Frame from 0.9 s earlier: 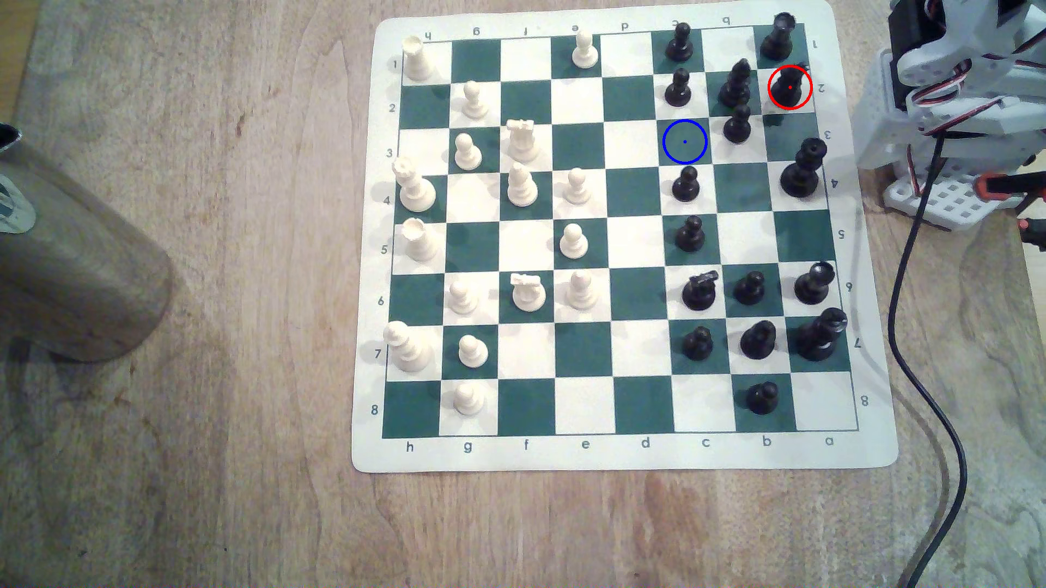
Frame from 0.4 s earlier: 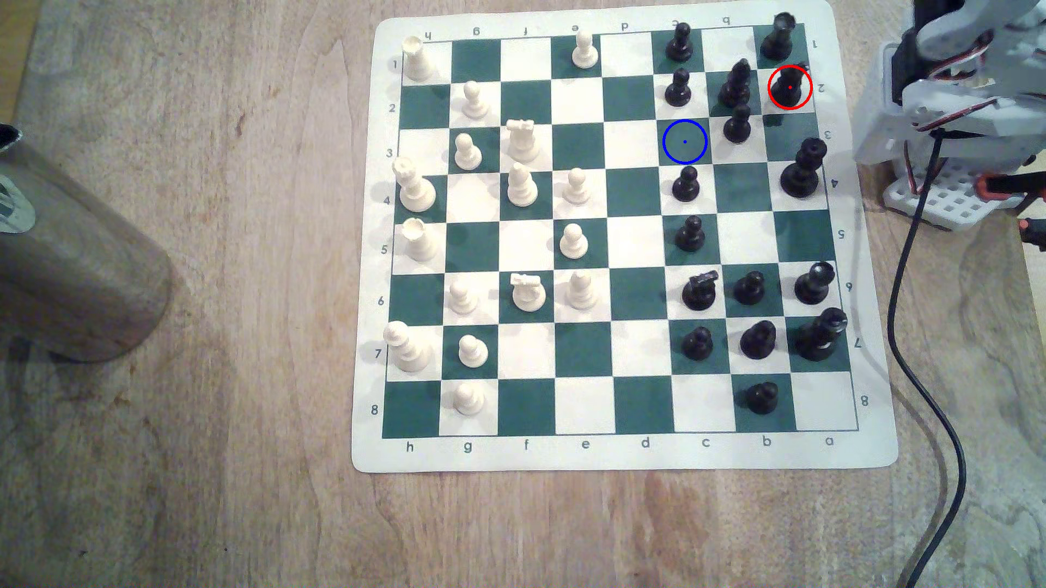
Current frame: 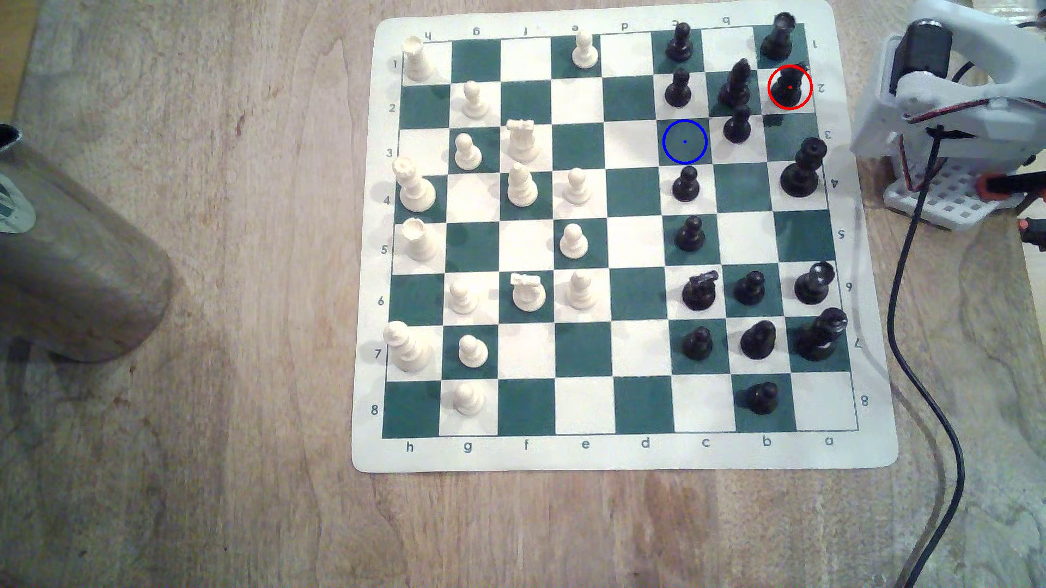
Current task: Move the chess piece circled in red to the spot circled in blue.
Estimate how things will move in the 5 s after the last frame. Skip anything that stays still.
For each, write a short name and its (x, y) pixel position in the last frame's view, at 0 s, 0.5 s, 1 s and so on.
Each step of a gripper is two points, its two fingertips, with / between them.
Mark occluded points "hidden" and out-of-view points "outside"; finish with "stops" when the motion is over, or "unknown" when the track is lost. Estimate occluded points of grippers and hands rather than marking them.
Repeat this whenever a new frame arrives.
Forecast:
black chess knight: (789, 87) (789, 87) (789, 87) (789, 87) (789, 87) (789, 87) (788, 87) (788, 86) (776, 89) (748, 99) (720, 108)
gripper: outside outside outside/(803, 12) outside/(821, 16) (798, 40)/(804, 68) (791, 53)/(796, 81) (788, 50)/(792, 73) (785, 61)/(789, 81) (793, 67)/(794, 71) (805, 47)/(806, 52) (744, 92)/(746, 96)

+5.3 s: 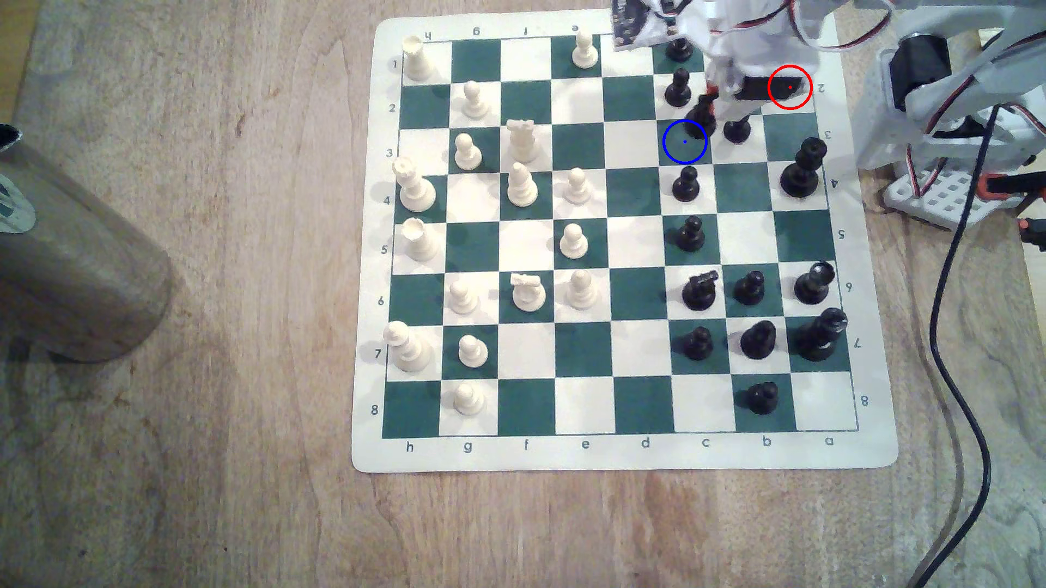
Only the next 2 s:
black chess knight: (703, 114) (691, 125) (680, 136) stops
gripper: (706, 104)/(707, 108) (678, 111)/(679, 116) (676, 117)/(677, 121) stops

